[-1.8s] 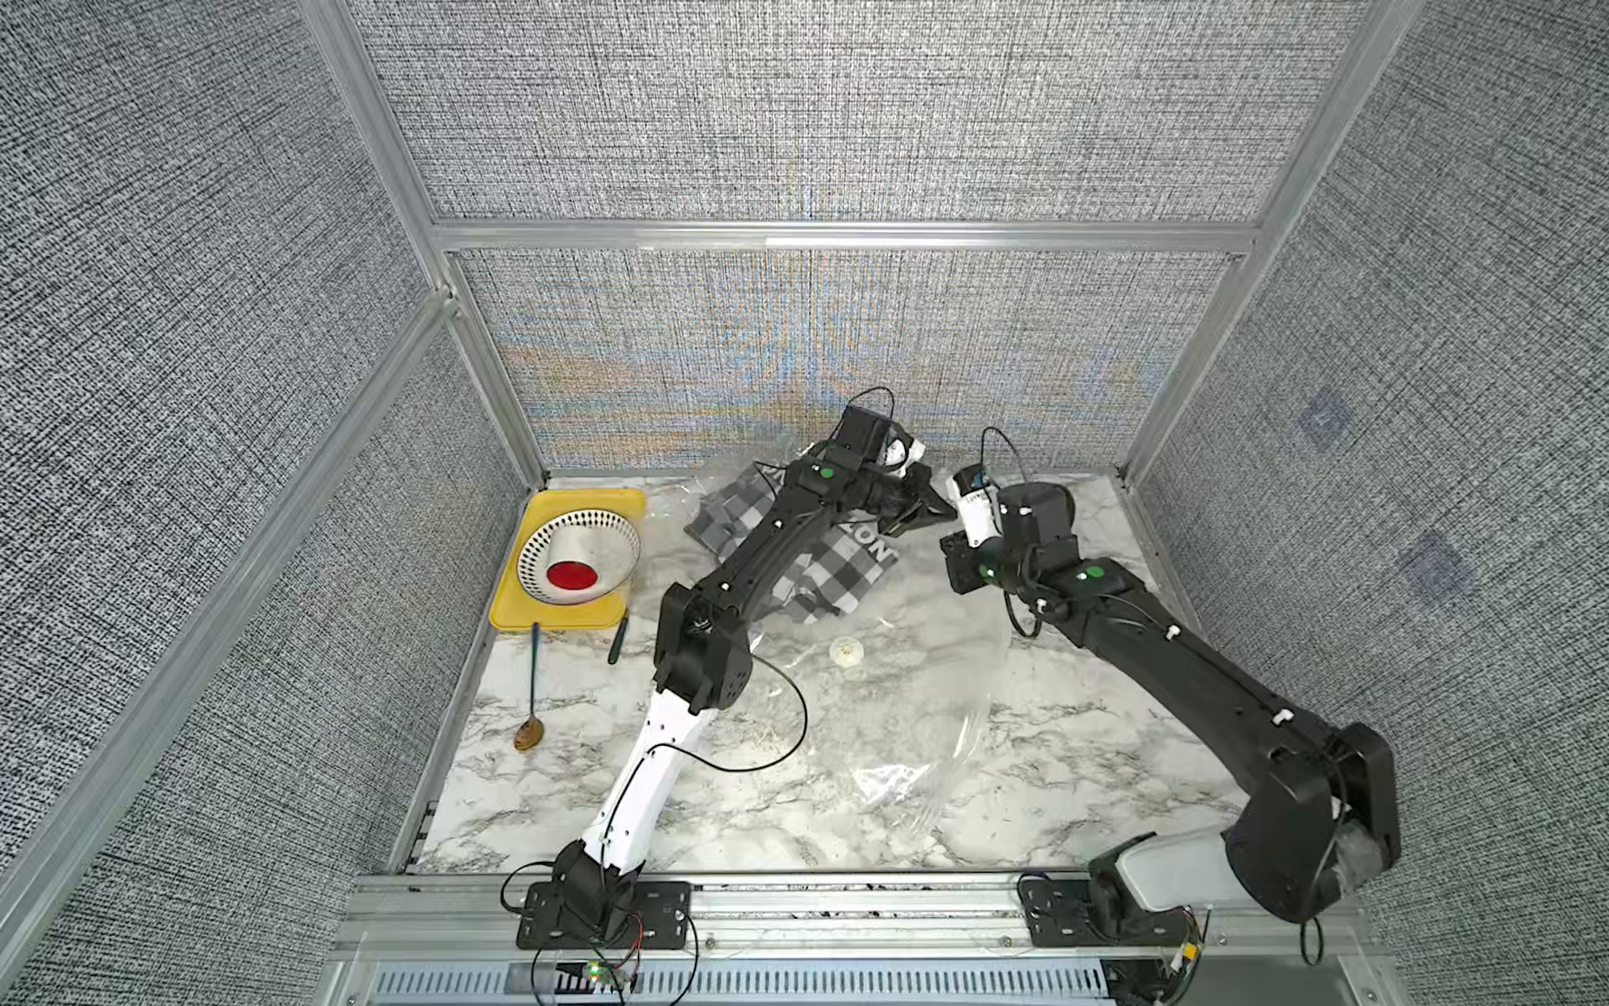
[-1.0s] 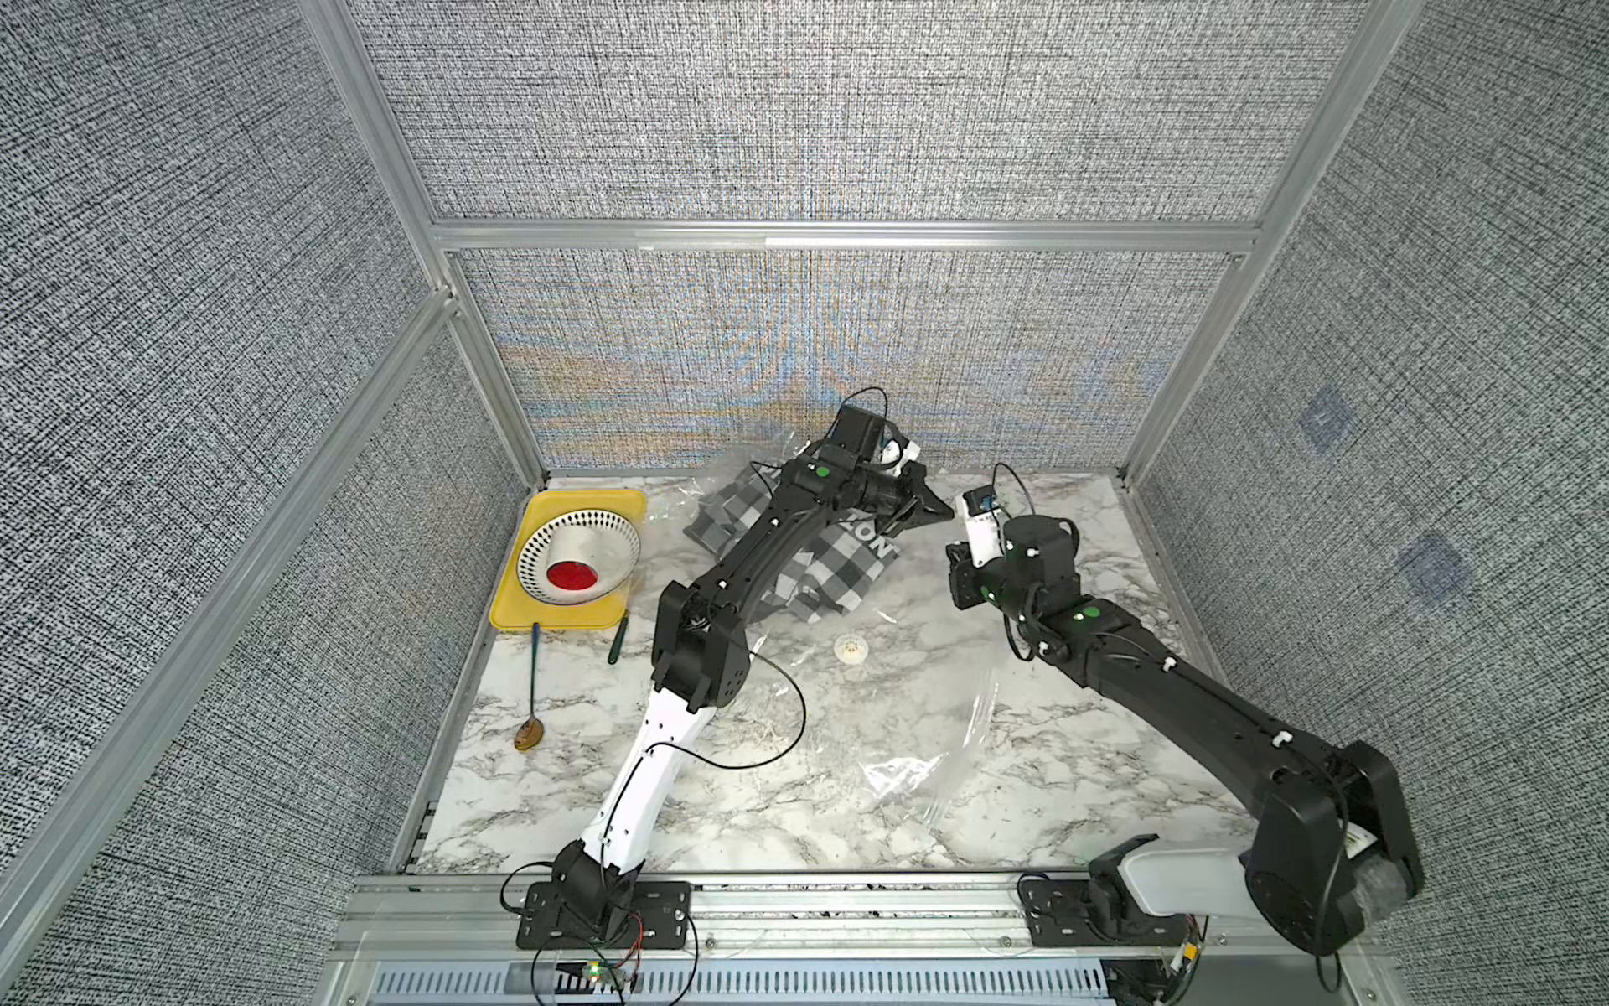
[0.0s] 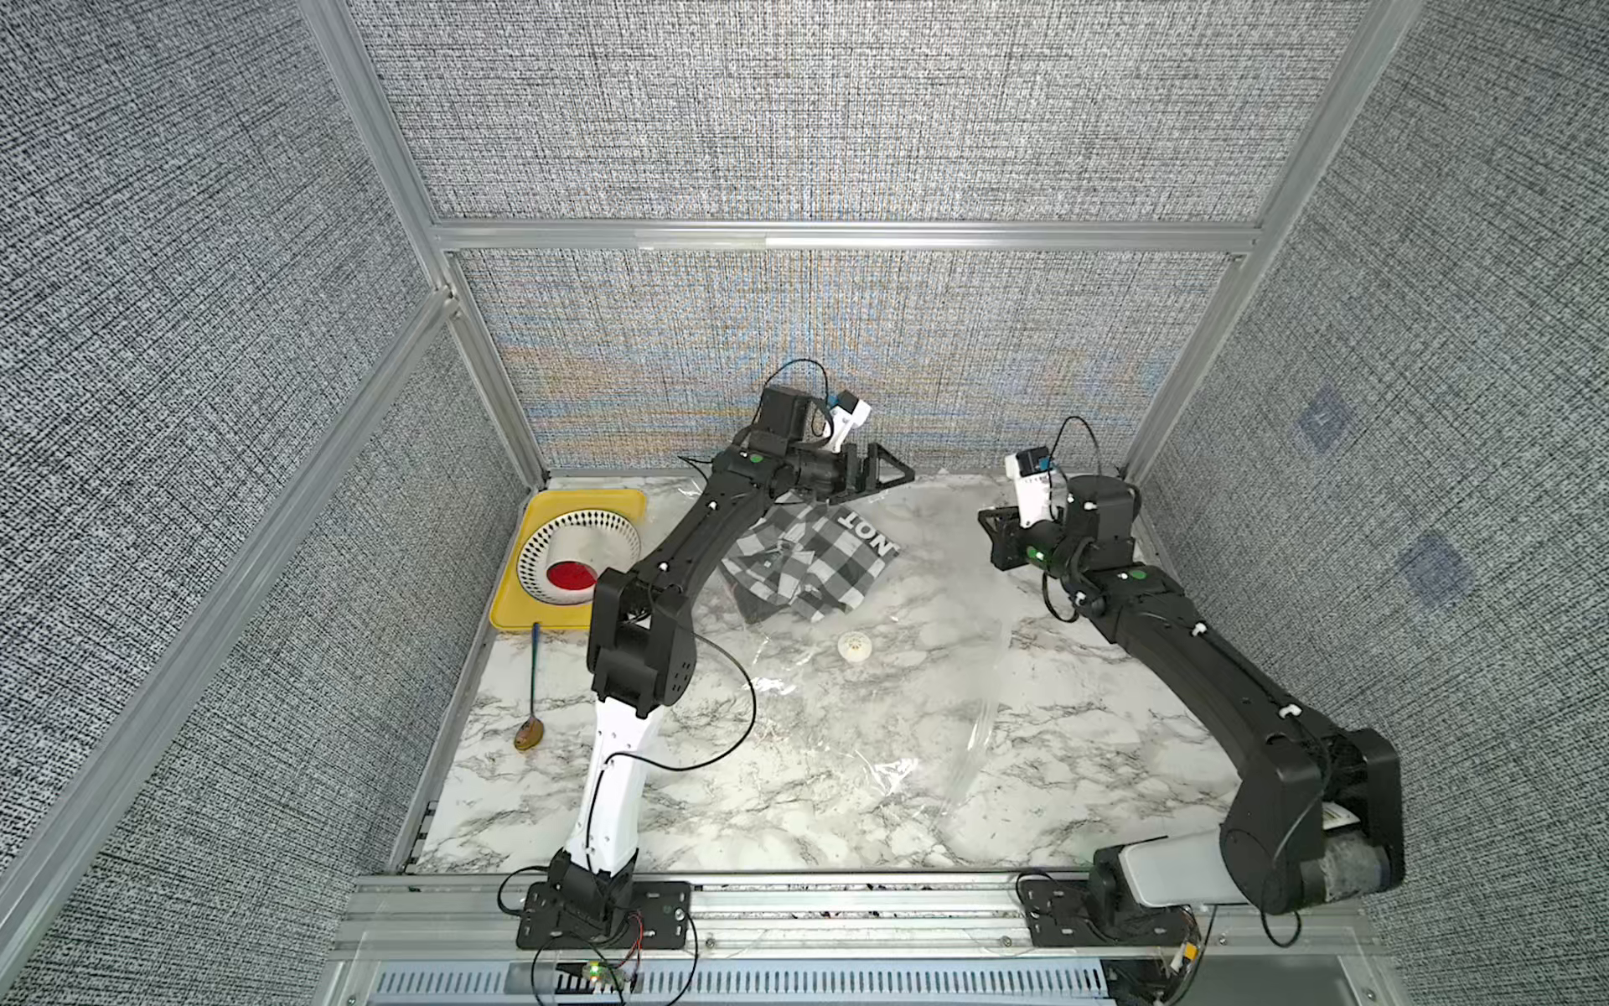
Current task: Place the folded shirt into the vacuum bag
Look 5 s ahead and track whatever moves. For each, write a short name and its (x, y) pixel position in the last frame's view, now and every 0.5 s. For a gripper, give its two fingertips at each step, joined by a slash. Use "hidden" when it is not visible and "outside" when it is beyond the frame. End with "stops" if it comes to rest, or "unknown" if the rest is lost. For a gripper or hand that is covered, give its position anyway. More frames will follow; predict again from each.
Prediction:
robot's left gripper: (879, 486)/(910, 474) (896, 475)/(904, 510) (919, 460)/(913, 505) (927, 481)/(914, 512) (930, 495)/(919, 520) (926, 512)/(926, 513) (924, 515)/(924, 515) (922, 503)/(922, 503) stops
robot's right gripper: (982, 514)/(987, 513) (977, 496)/(980, 495) (925, 518)/(928, 516) (925, 515)/(928, 513) (926, 512)/(930, 510) (933, 510)/(936, 508) (933, 517)/(936, 515) (932, 510)/(935, 508) (936, 513)/(940, 511) (932, 527)/(936, 525) (931, 525)/(938, 522)

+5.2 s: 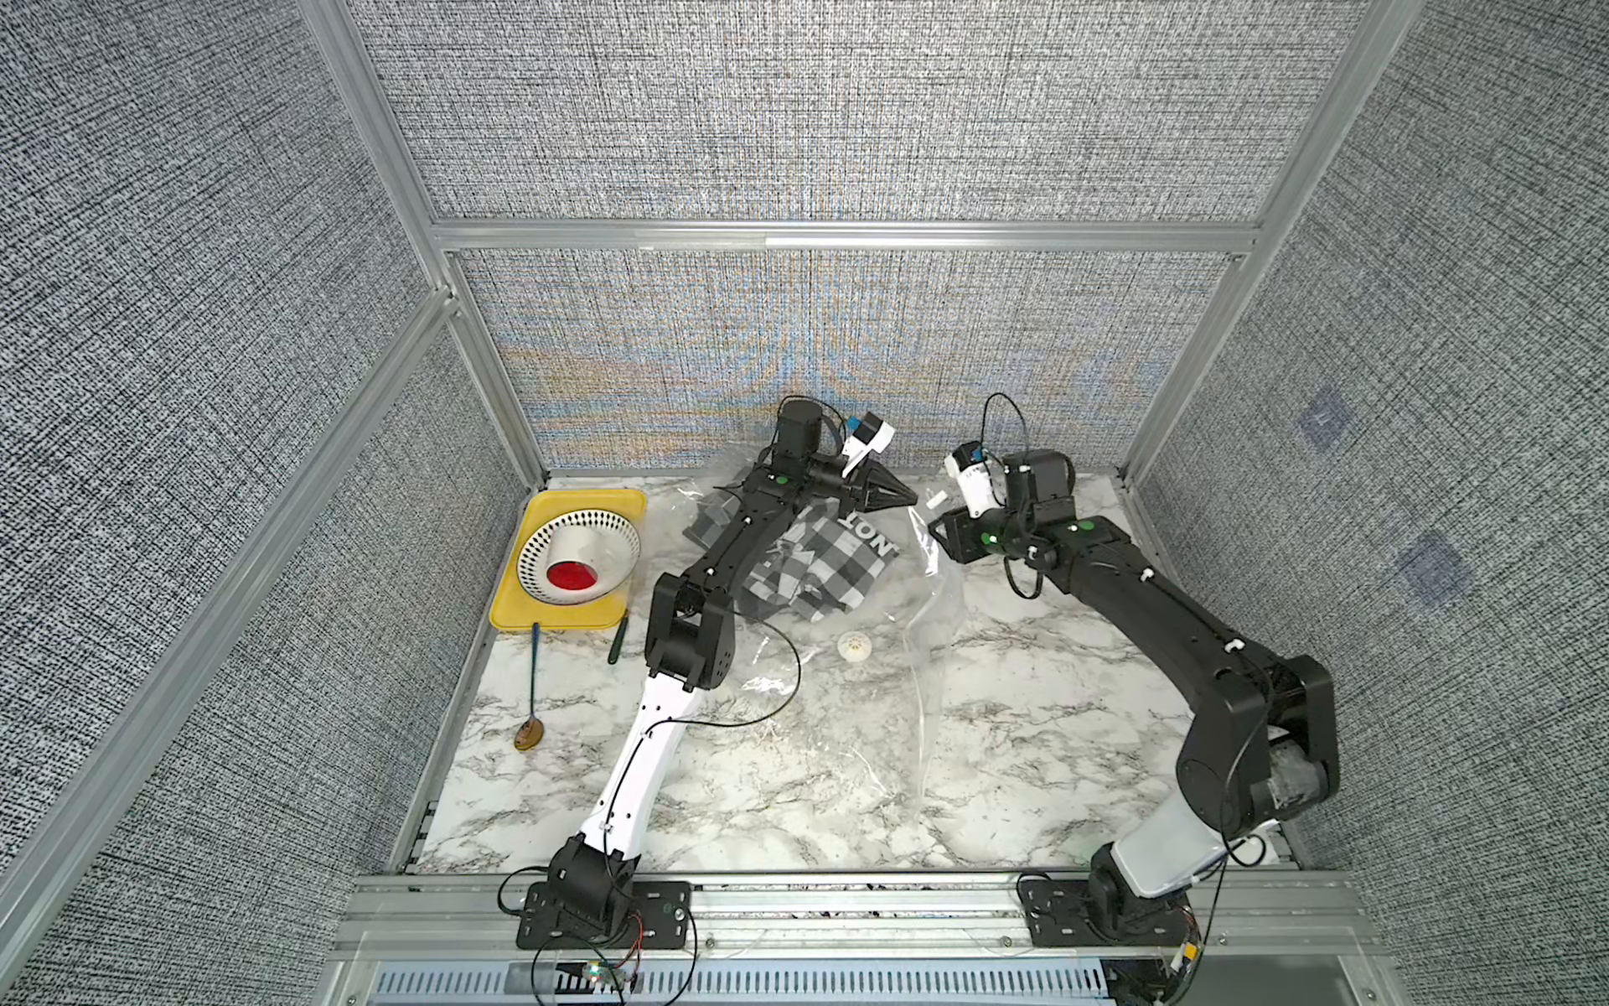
robot's left gripper: (916, 499)/(916, 499) (918, 490)/(918, 490) (942, 446)/(942, 446) (942, 420)/(942, 420) (944, 443)/(944, 443) (942, 458)/(942, 458) stops
robot's right gripper: (930, 528)/(952, 520) (920, 515)/(949, 502) (912, 550)/(950, 542) (977, 533)/(981, 534) (982, 525)/(1025, 520) (958, 452)/(987, 440) (941, 461)/(954, 455) (947, 471)/(958, 466) stops

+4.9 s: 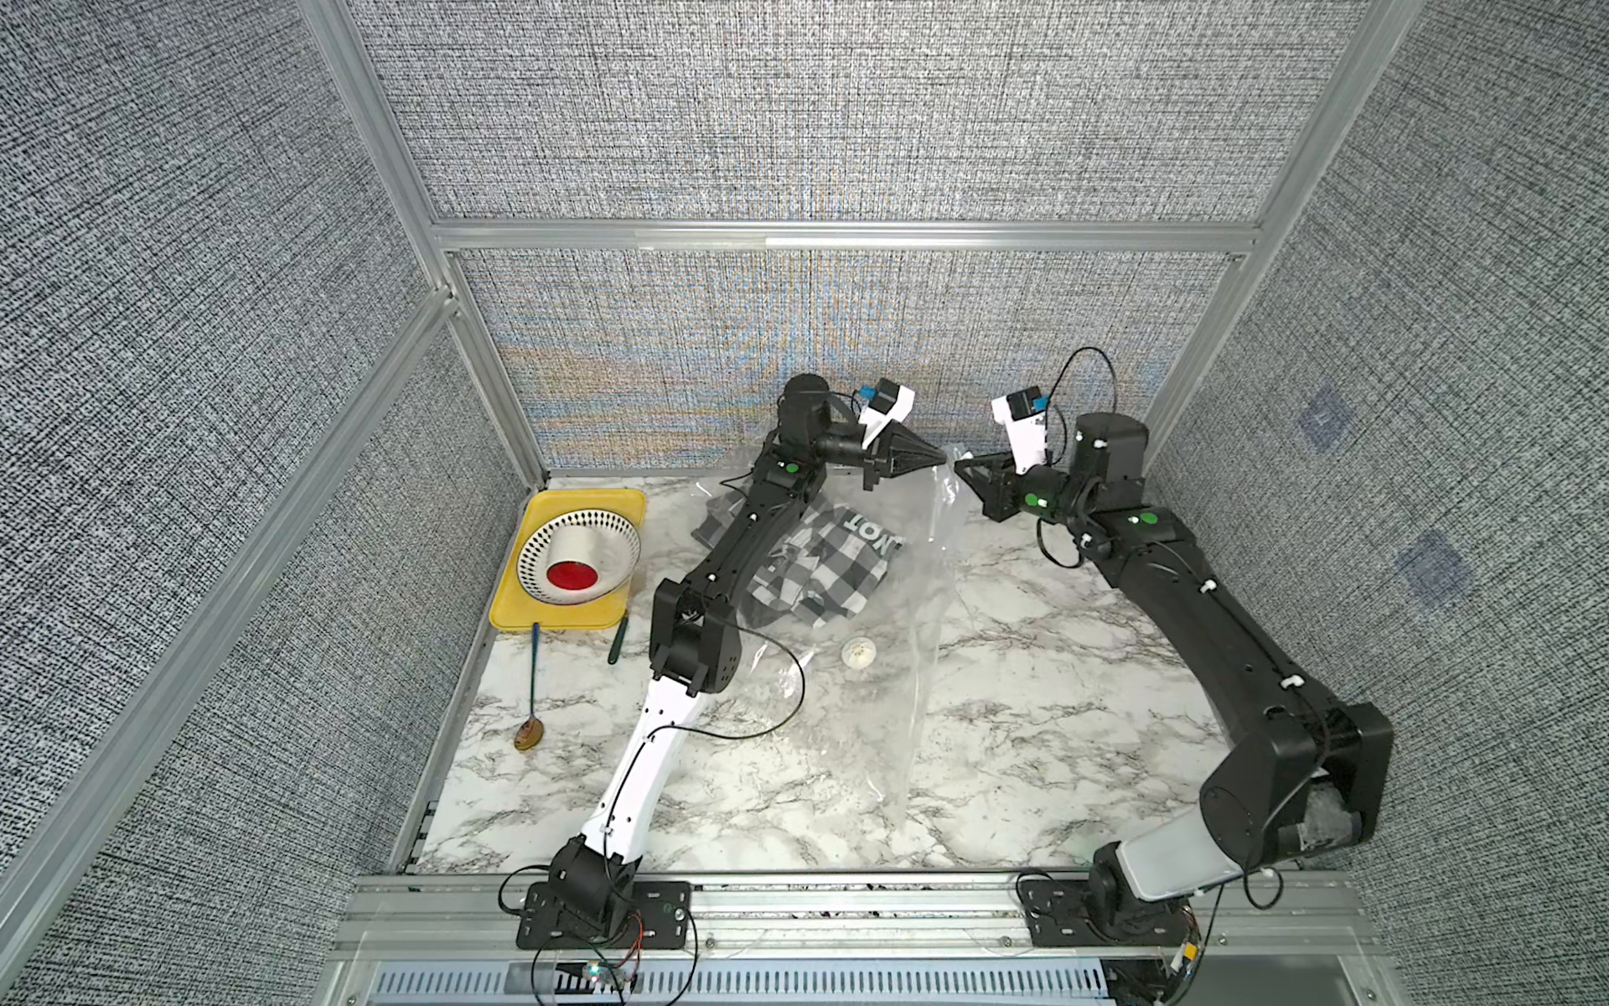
robot's left gripper: (944, 456)/(944, 456) (949, 456)/(949, 456) (950, 459)/(950, 459) (930, 446)/(927, 463) (920, 442)/(904, 490) (923, 458)/(911, 491) (920, 481)/(920, 482) (920, 482)/(920, 482) (921, 484)/(921, 484) (920, 467)/(920, 467) (919, 468)/(903, 510)
robot's right gripper: (956, 466)/(960, 464) (957, 474)/(961, 473) (957, 482)/(962, 481) (949, 481)/(953, 479) (938, 481)/(943, 479) (923, 498)/(927, 496) (927, 499)/(931, 497) (931, 503)/(935, 501) (930, 516)/(935, 514) (927, 556)/(931, 554) (926, 531)/(931, 529)

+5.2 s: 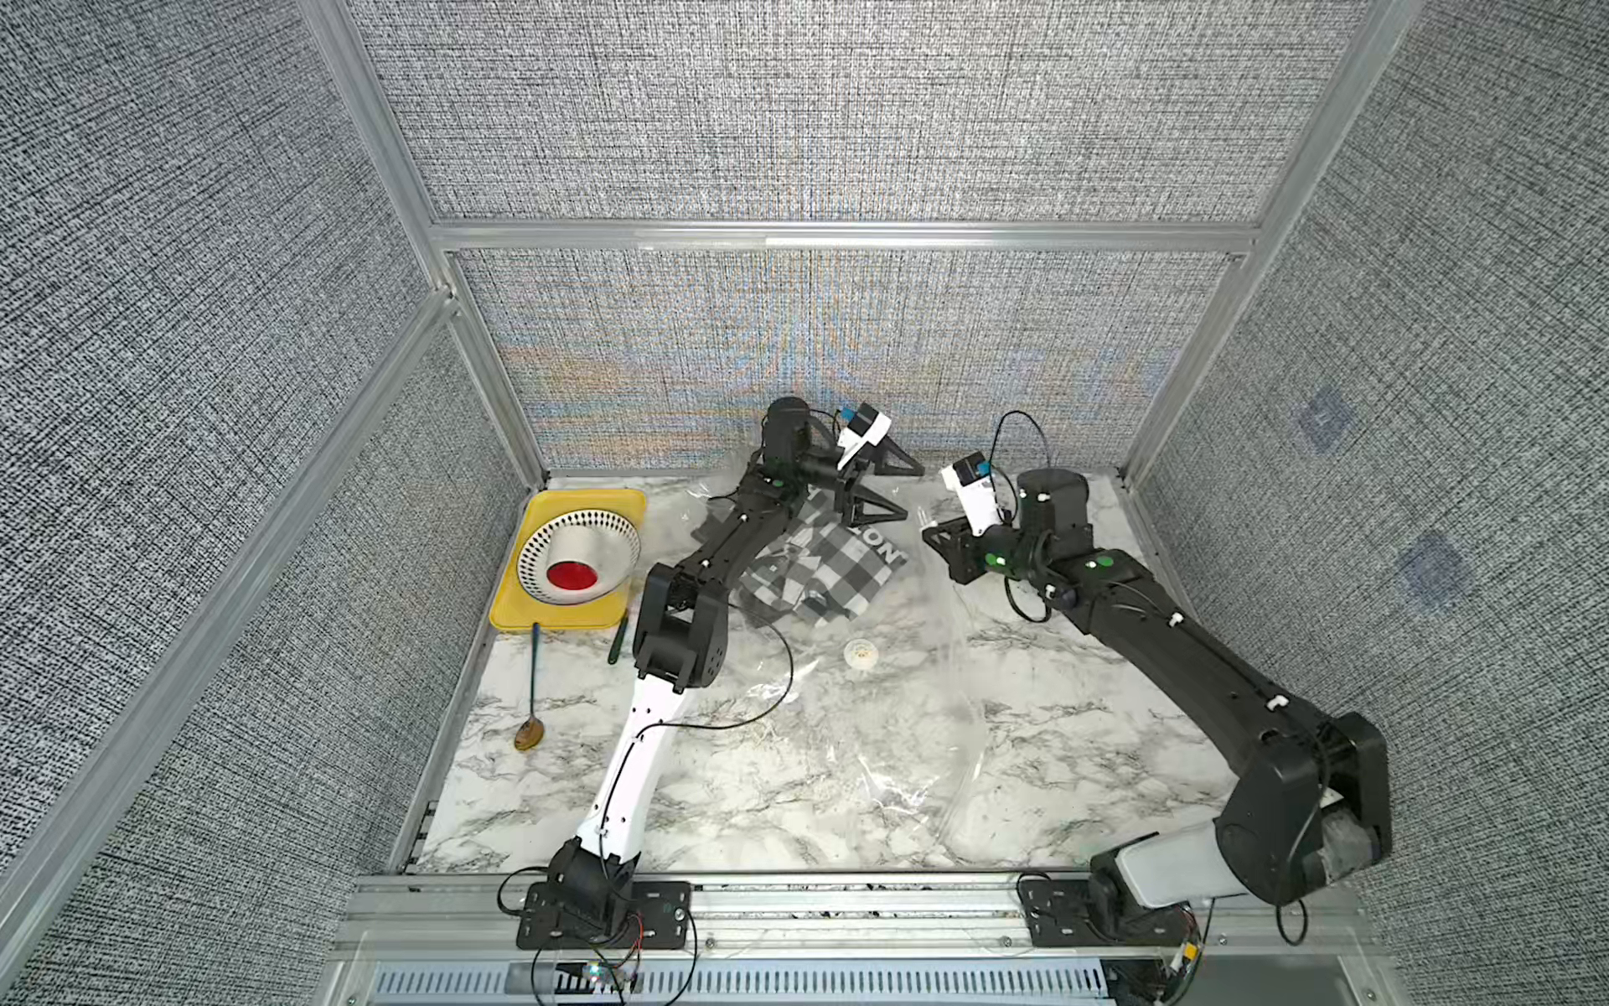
robot's left gripper: (923, 473)/(906, 513) (926, 494)/(915, 520) (930, 502)/(922, 519) (925, 511)/(925, 512) (926, 504)/(926, 504) (924, 498)/(924, 498) (924, 495)/(924, 496) (923, 491)/(923, 491) stops
robot's right gripper: (924, 534)/(928, 531) (926, 535)/(931, 533) (926, 534)/(931, 532) (929, 532)/(934, 530) (929, 532)/(934, 531) (928, 557)/(932, 555) (920, 545)/(943, 538) (925, 528)/(942, 524) (938, 530)/(972, 526) (932, 515)/(942, 513) (935, 519)/(937, 519)

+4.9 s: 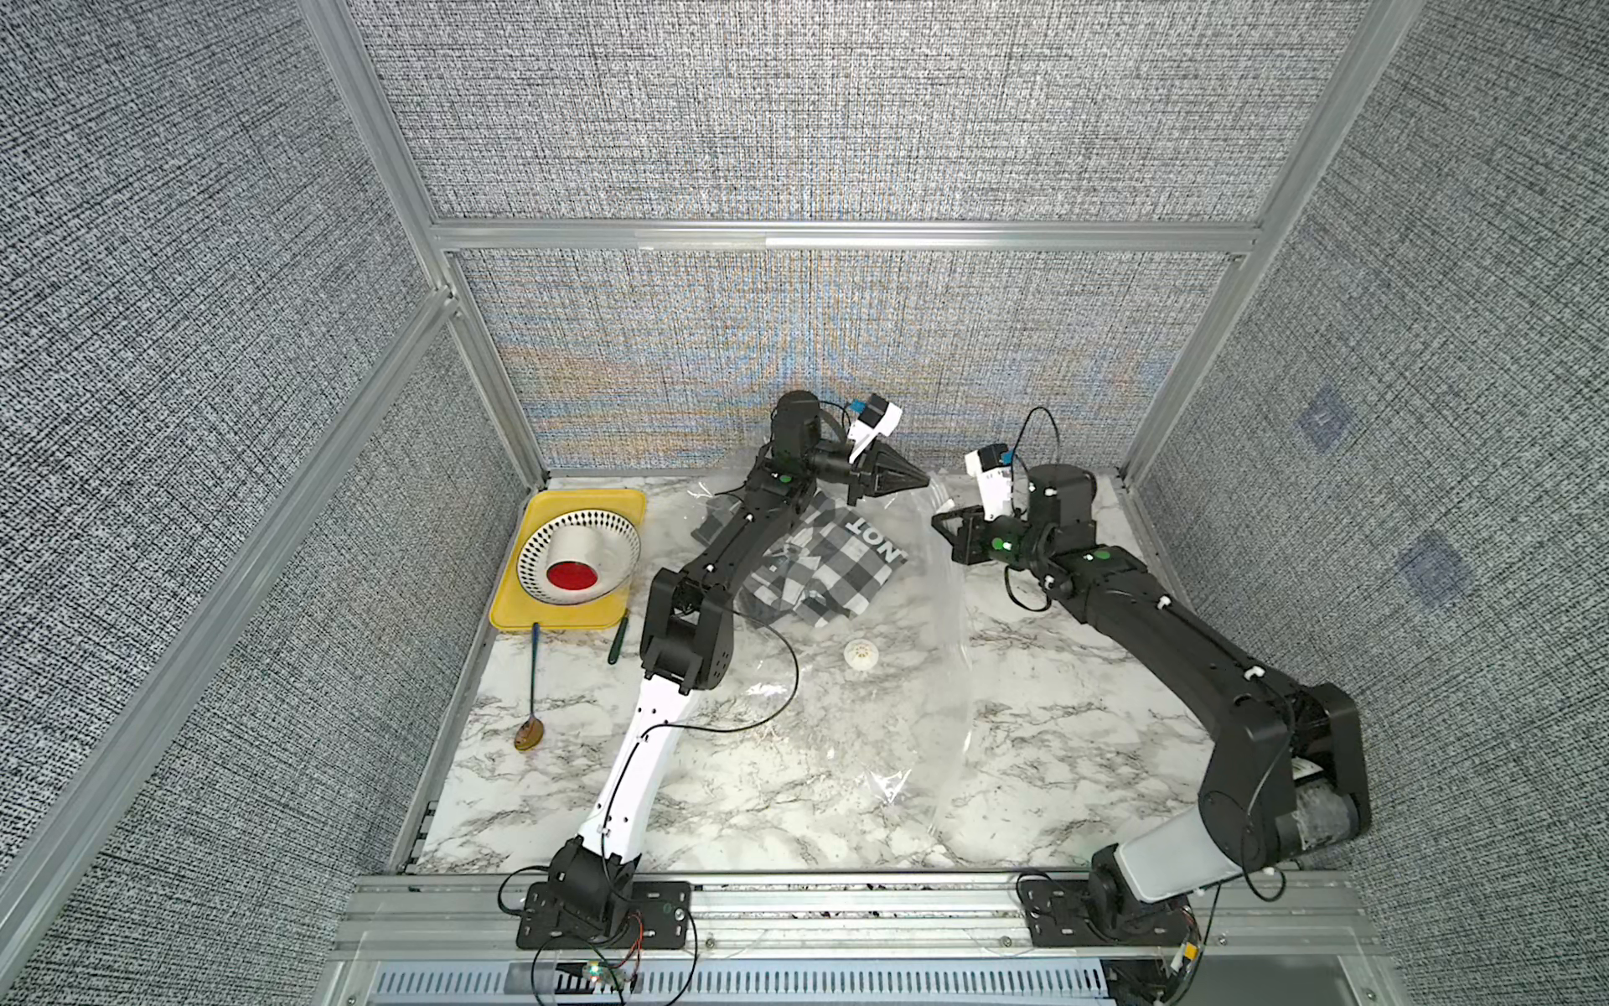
clear plastic vacuum bag: (830, 629) (831, 626) (832, 622) (839, 611) (842, 605) (842, 604) (842, 602) (842, 600) (842, 596) (838, 584) (833, 574)
robot's left gripper: (928, 480)/(928, 480) (932, 472)/(932, 472) (934, 466)/(934, 466) (931, 452)/(931, 452) (928, 433)/(928, 433) (928, 436)/(928, 436) (928, 437)/(928, 437) (930, 432)/(930, 432) (924, 421)/(924, 421) (918, 412)/(918, 412) (912, 406)/(912, 406)
robot's right gripper: (935, 519)/(936, 519) (936, 517)/(939, 516) (942, 515)/(945, 514) (929, 497)/(965, 494) (947, 473)/(968, 472) (938, 459)/(950, 458) (940, 458)/(943, 458) (940, 461)/(943, 461) (938, 470)/(942, 469) (936, 489)/(940, 488) (938, 506)/(942, 506)

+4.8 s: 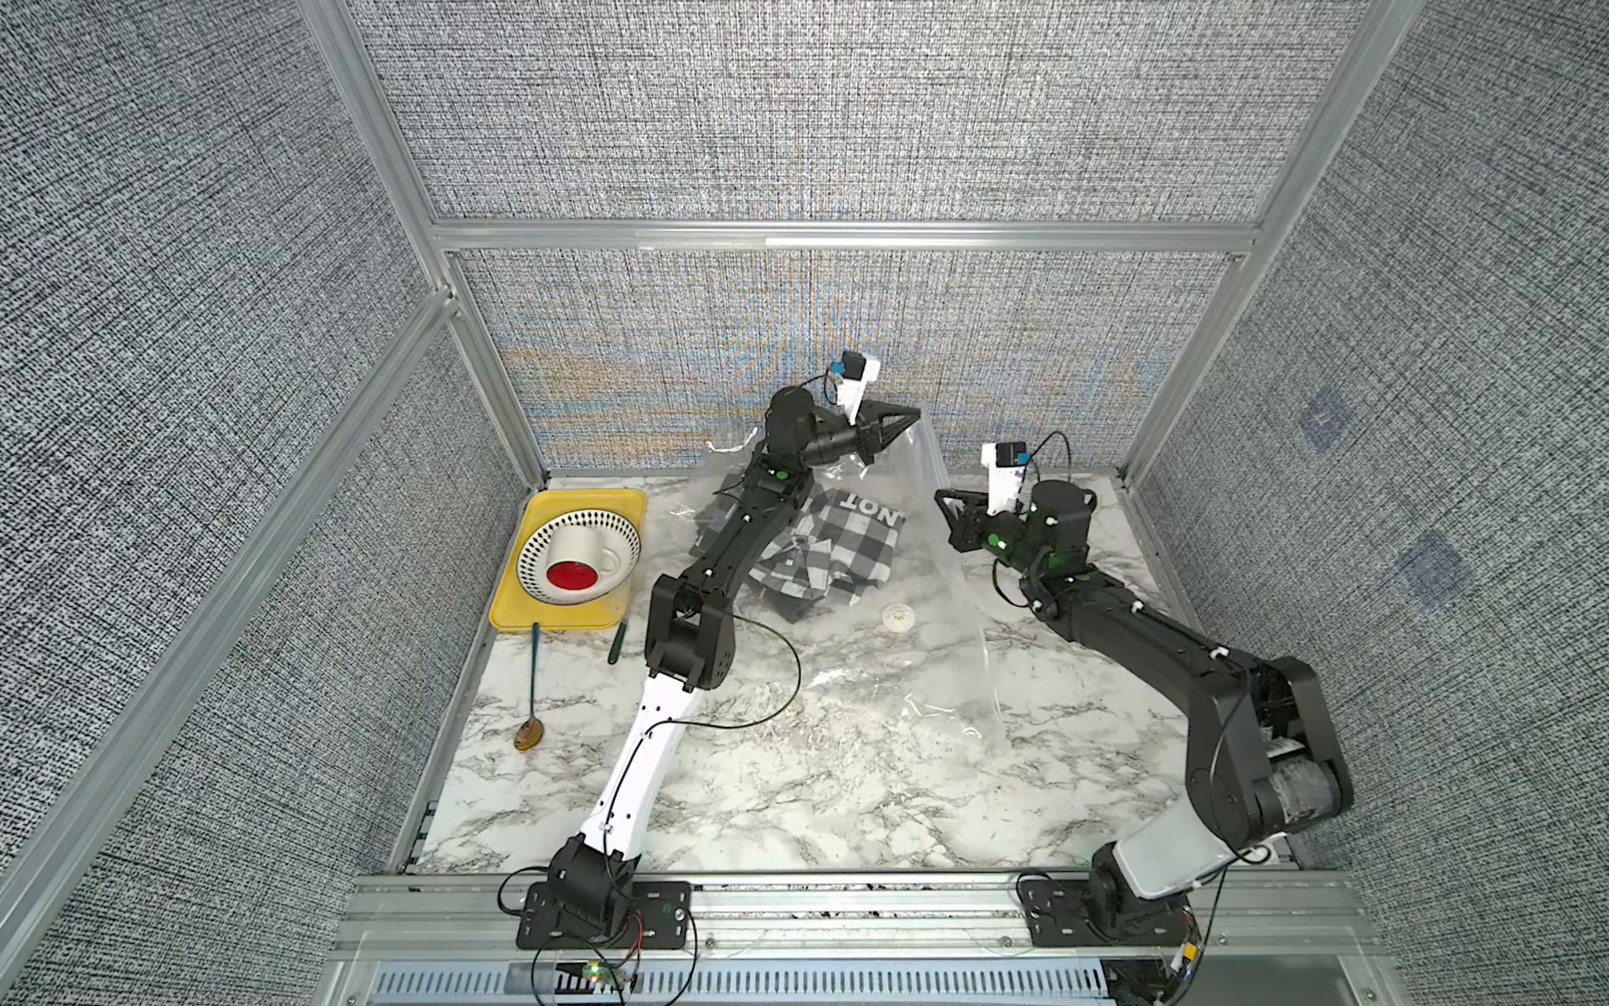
robot's right gripper: (936, 497)/(940, 497) (941, 518)/(945, 518) (948, 539)/(952, 539) (956, 573)/(960, 573) (963, 596)/(967, 596) (971, 620)/(975, 620) (965, 644)/(970, 644) (977, 673)/(981, 674) (978, 688)/(983, 690) stops

